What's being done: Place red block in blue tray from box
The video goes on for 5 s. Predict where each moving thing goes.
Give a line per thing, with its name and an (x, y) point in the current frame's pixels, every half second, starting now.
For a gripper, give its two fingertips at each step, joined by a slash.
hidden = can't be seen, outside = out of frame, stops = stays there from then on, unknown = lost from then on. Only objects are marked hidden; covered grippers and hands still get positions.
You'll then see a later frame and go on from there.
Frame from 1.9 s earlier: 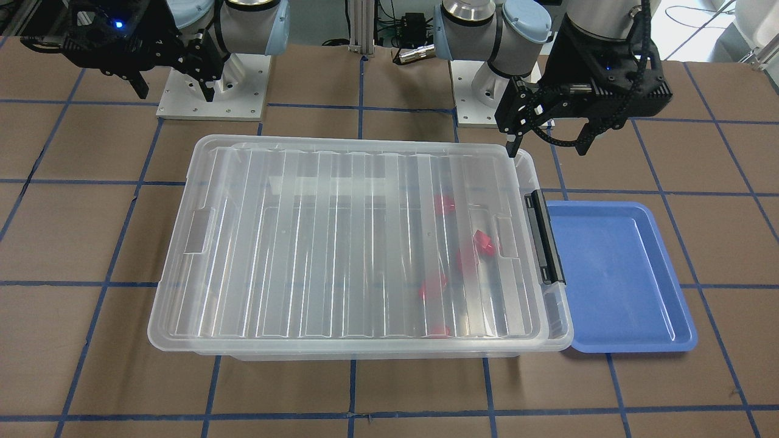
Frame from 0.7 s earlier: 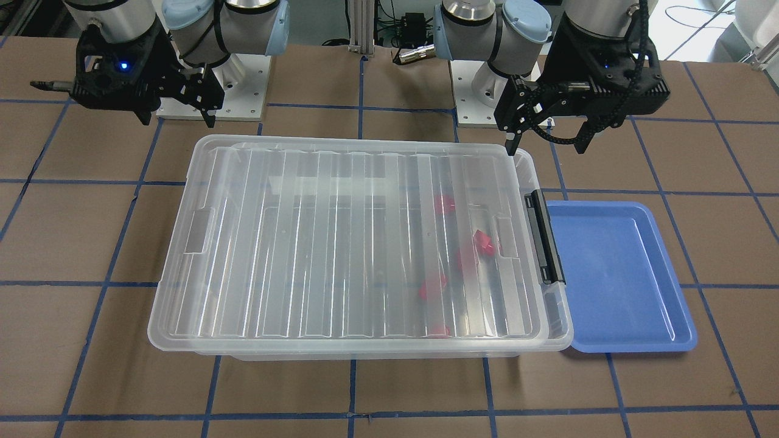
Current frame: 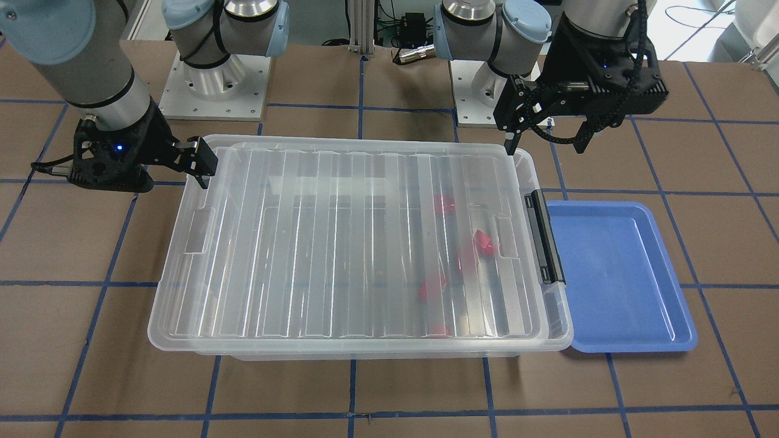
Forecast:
clear plastic box lid: (351, 242) (351, 242) (351, 242) (351, 242) (350, 242) (349, 242) (336, 242) (319, 241) (302, 241) (283, 241) (264, 240)
robot's right gripper: (205, 183)/(148, 179) (197, 202)/(143, 196) (195, 226)/(141, 221) (188, 231)/(135, 226) (182, 232)/(130, 226) (182, 232)/(129, 227) (182, 232)/(129, 226) (166, 232)/(113, 228) (138, 231)/(84, 230) (108, 229)/(53, 229) (94, 228)/(38, 229)

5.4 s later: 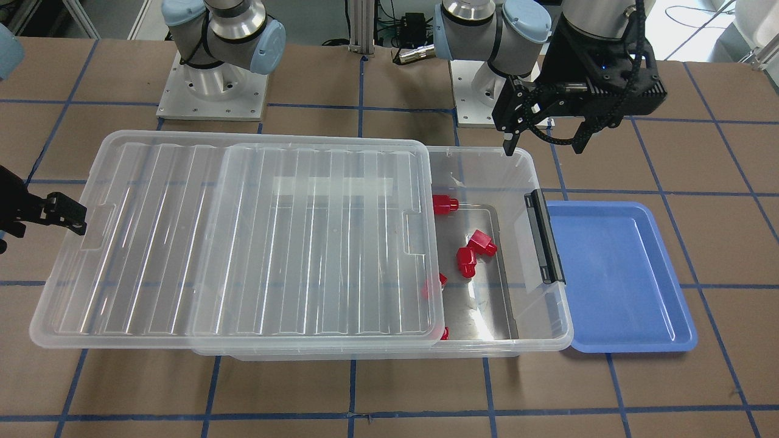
red block: (466, 260) (466, 260) (466, 260) (466, 260) (466, 260) (466, 260) (466, 260) (466, 260) (468, 260) (476, 261) (484, 261)
robot's left gripper: (572, 150)/(510, 152) (570, 158)/(508, 160) (535, 213)/(480, 215) (507, 234)/(461, 235) (493, 249)/(448, 248) (489, 252)/(446, 251) (488, 253)/(446, 252) (486, 253)/(445, 253) (483, 253)/(445, 253) (472, 256)/(454, 256) (481, 261)/(465, 261)
robot's right gripper: (81, 229)/(24, 231) (79, 226)/(21, 228) (76, 214)/(18, 215) (67, 157)/(2, 156) (85, 122)/(18, 119) (78, 121)/(9, 116) stops

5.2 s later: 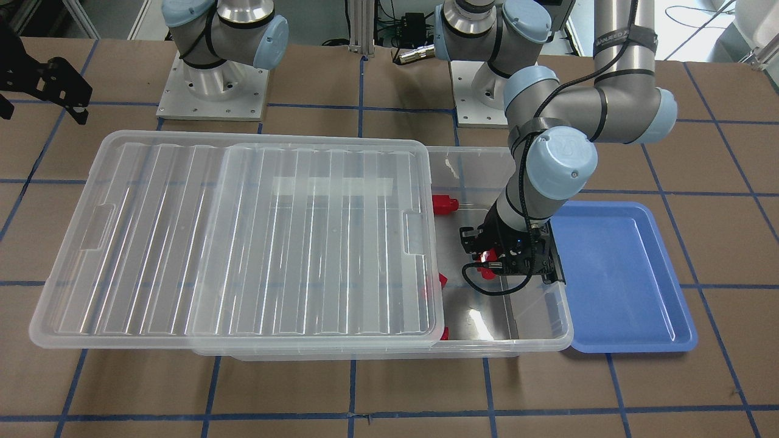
clear plastic box lid: (250, 240) (250, 240) (250, 240) (250, 240) (250, 240) (250, 240) (250, 240) (250, 240) (250, 240) (252, 240) (276, 241)
red block: (488, 262) (551, 245) (597, 242) (611, 264) (619, 278) stops
robot's left gripper: (491, 255)/(475, 255) (526, 220)/(507, 221) (624, 239)/(606, 239) (634, 272)/(619, 272) (625, 269)/(609, 269) (669, 246)/(624, 245) (606, 175)/(544, 172) (578, 155)/(517, 151) (589, 175)/(529, 172) (589, 183)/(529, 180) (585, 183)/(525, 180)
robot's right gripper: (81, 119)/(13, 114) (83, 120)/(15, 114) (81, 122)/(13, 116) (76, 126)/(9, 120) (53, 131)/outside (34, 161)/outside (27, 185)/outside (40, 200)/outside (56, 210)/outside (70, 213)/(15, 214) (90, 216)/(36, 219)

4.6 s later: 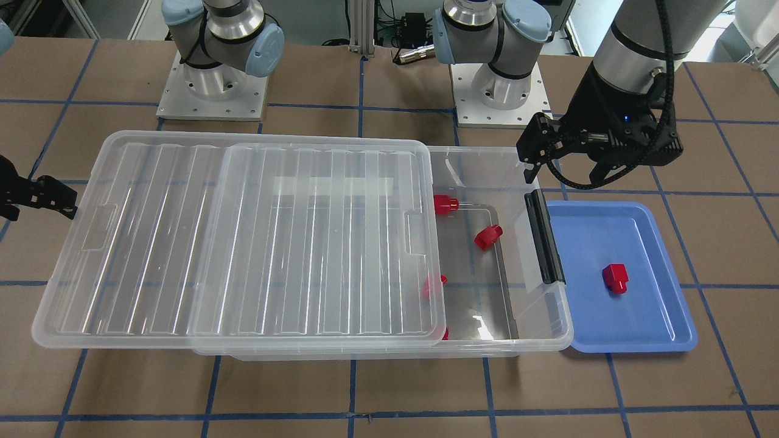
clear plastic box lid: (252, 240) (279, 241) (307, 242) (330, 243) (341, 243) (353, 243) stops
robot's right gripper: (72, 213)/(17, 214) (92, 216)/(38, 219) (123, 219)/(71, 220) (158, 223)/(107, 221) (172, 223)/(121, 221) (180, 224)/(129, 222) (180, 224)/(128, 222) (154, 188)/(95, 184) (178, 135)/(117, 129) (212, 133)/(152, 127) (217, 139)/(159, 132)

